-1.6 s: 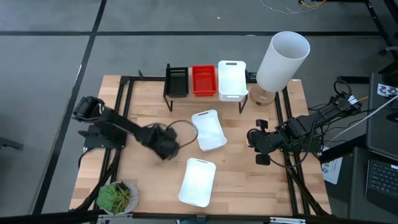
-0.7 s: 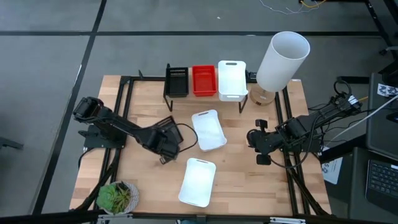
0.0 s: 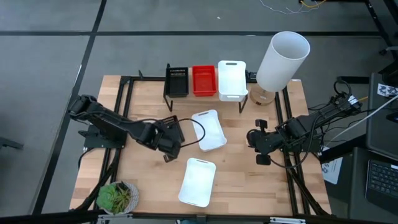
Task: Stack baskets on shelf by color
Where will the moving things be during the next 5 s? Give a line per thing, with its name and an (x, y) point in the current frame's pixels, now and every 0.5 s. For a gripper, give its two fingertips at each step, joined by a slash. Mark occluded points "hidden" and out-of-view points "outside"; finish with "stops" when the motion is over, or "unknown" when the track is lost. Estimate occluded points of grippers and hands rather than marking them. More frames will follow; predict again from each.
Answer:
black slotted basket: (170, 131) (170, 131) (170, 131) (170, 131) (170, 131) (173, 135) (182, 111) (178, 78) (178, 74) (179, 78) (179, 79)
robot's left gripper: (173, 140)/(173, 140) (175, 138)/(177, 142) (178, 141)/(179, 145) (178, 141)/(179, 145) (176, 140)/(177, 143) (180, 152)/(180, 152) (188, 129)/(188, 129) (176, 88)/(176, 88) (175, 90)/(175, 90) (177, 92)/(177, 93) (177, 91)/(178, 94)

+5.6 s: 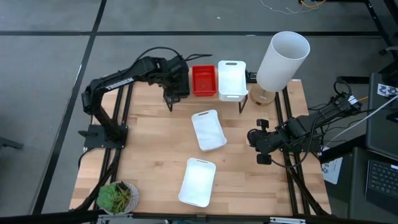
robot's left gripper: (176, 83)/(176, 86) (178, 87)/(179, 90) (178, 84)/(179, 87) (166, 103)/(166, 106) (173, 107)/(173, 111) (175, 99)/(175, 102) (175, 96)/(175, 99) (166, 108)/(166, 111) (161, 103)/(162, 106) (163, 110)/(163, 113) (169, 113)/(169, 116)
robot's right gripper: (250, 146)/(250, 142) (250, 146)/(250, 142) (250, 146)/(250, 142) (241, 147)/(241, 143) (234, 148)/(234, 144) (234, 149)/(234, 145) (235, 149)/(235, 144) (231, 147)/(231, 143) (221, 147)/(220, 143) stops

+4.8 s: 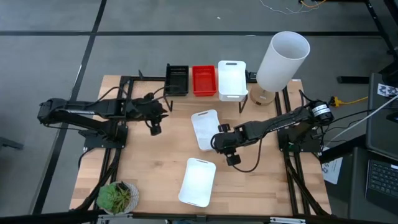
white plastic basket: (208, 130) (207, 129) (206, 128) (206, 128) (209, 128) (212, 129) (210, 129) (209, 119) (220, 92) (234, 61) (238, 64)
robot's left gripper: (168, 111)/(169, 114) (169, 119)/(169, 122) (169, 124)/(169, 127) (169, 124)/(169, 127) (165, 131)/(165, 133) (162, 128)/(162, 130) (161, 132)/(161, 134) (161, 130)/(161, 133) (160, 126)/(160, 128) stops
robot's right gripper: (221, 149)/(220, 146) (220, 147)/(219, 143) (219, 146)/(218, 142) (221, 144)/(220, 141) (220, 147)/(218, 144) (219, 147)/(219, 147) (219, 148)/(219, 148) (220, 144)/(220, 144) (228, 107)/(228, 107) (237, 86)/(237, 86) (247, 89)/(247, 89)

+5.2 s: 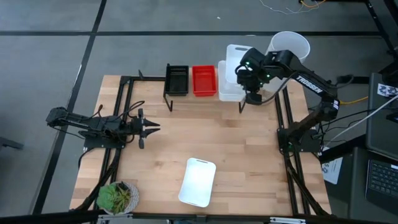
white plastic basket: (239, 65) (236, 69) (234, 71) (234, 72) (234, 75) (232, 80) (232, 79) (232, 79) stops
robot's right gripper: (244, 90)/(244, 90) (240, 92)/(240, 92) (239, 94)/(239, 94) (239, 94)/(239, 94) (240, 94)/(240, 93) (240, 97)/(240, 92) (233, 96)/(233, 91) (233, 112)/(233, 107) (233, 104)/(234, 99) (228, 103)/(228, 98) (226, 102)/(226, 97)

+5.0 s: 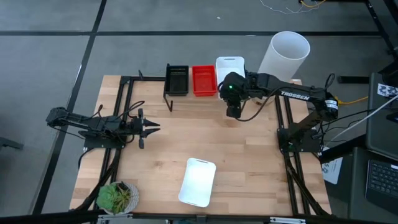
white plastic basket: (197, 182) (197, 182) (197, 182) (207, 172) (217, 158) (220, 155) (221, 154) (227, 155) stops
robot's right gripper: (226, 102)/(226, 97) (216, 147)/(216, 142) (204, 172)/(204, 166) (217, 162)/(217, 157) (233, 140)/(232, 135) (227, 163)/(227, 157) (234, 157)/(233, 152) (241, 153)/(241, 148) (244, 174)/(242, 168) (244, 176)/(243, 171) (242, 175)/(242, 174)

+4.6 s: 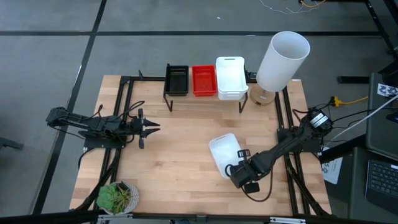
white plastic basket: (228, 156) (227, 156) (230, 104) (233, 52) (238, 57) (240, 61) (236, 63) (233, 65) (234, 68) (233, 71) (232, 73)
robot's right gripper: (244, 175)/(243, 170) (240, 175)/(240, 175) (225, 130)/(225, 130) (238, 81)/(238, 81) (244, 79)/(244, 79) (248, 86)/(248, 86) (245, 83)/(245, 83) (241, 88)/(241, 88) (242, 89)/(242, 89) (242, 90)/(242, 87) (239, 84)/(239, 80)

